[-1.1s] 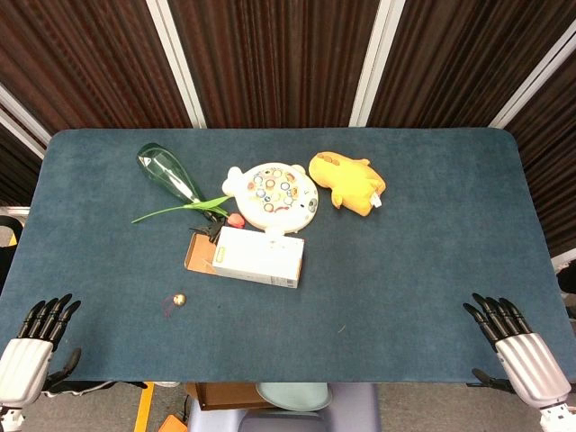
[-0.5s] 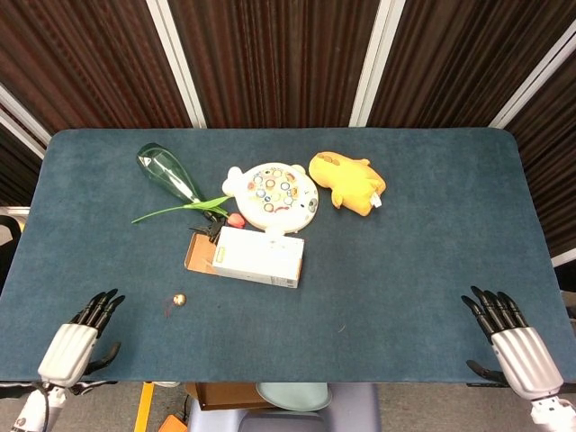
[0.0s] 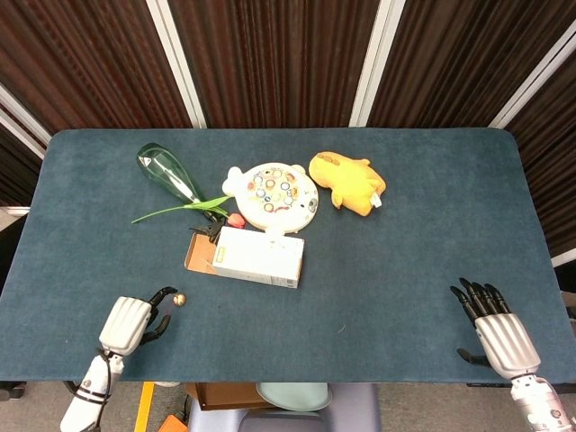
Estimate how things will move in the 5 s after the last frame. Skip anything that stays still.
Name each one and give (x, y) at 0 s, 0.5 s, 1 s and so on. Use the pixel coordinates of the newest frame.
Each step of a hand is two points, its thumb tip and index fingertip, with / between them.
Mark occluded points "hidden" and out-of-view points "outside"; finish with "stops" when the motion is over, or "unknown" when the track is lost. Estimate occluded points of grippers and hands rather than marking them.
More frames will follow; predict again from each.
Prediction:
left robot hand: (169, 315)/(177, 291) (174, 306)/(178, 293) (174, 301)/(176, 295) (175, 299)/(177, 295) (176, 299)/(178, 296) (177, 300)/(179, 296) (177, 298)/(178, 295) (176, 296)/(176, 293) (181, 302)/(181, 298) (177, 303)/(178, 299) (172, 303)/(175, 292)

